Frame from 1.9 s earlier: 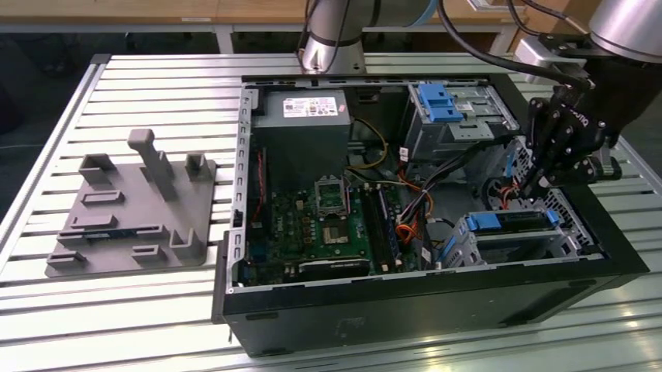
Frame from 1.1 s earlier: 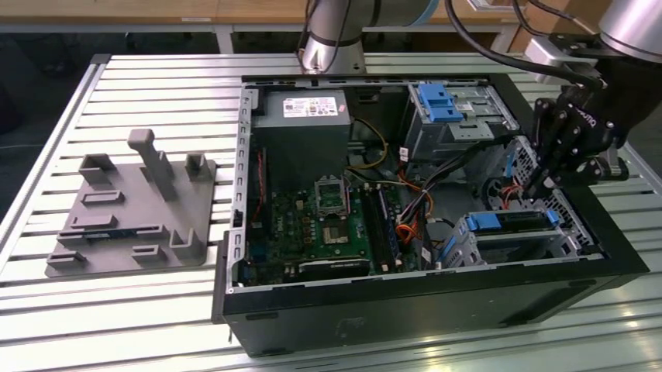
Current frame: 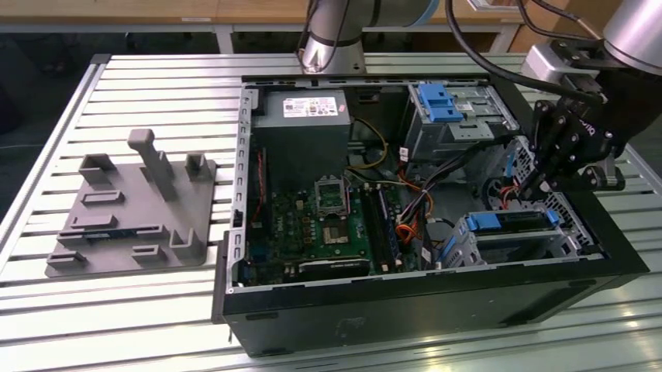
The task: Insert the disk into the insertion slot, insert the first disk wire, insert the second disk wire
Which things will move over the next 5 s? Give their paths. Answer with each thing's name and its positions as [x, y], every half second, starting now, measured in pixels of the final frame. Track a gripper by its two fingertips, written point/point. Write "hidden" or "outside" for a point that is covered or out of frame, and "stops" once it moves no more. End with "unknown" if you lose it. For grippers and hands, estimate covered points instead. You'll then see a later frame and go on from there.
gripper: [529, 194]/[531, 198] [529, 194]/[532, 198] [529, 195]/[532, 199] [530, 195]/[532, 199] [531, 198]/[534, 203] [532, 202]/[534, 207] [532, 204]/[534, 208] stops

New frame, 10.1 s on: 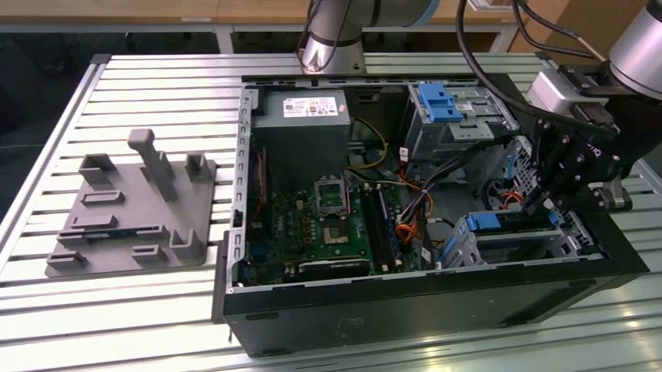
gripper: [531, 209]/[534, 213] [531, 209]/[534, 214] [531, 210]/[533, 215] [530, 212]/[532, 216] [528, 214]/[531, 219] [530, 210]/[534, 217] [537, 192]/[548, 211] [544, 182]/[556, 201] stops

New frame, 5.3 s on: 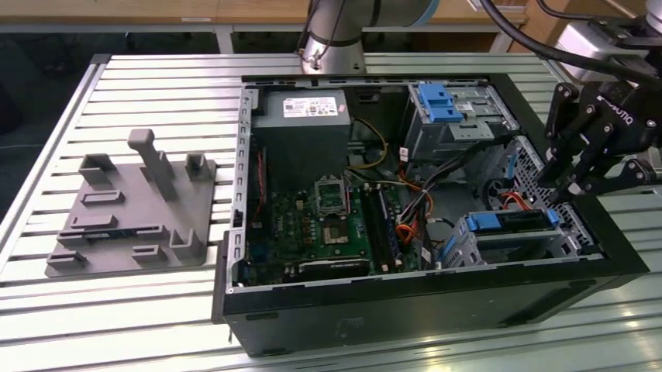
gripper: [544, 182]/[557, 201] [542, 178]/[553, 196] [537, 172]/[549, 189] [532, 167]/[545, 182] [524, 155]/[535, 169] [524, 159]/[537, 171] [519, 160]/[532, 171] [511, 162]/[524, 172] [502, 166]/[515, 177] stops

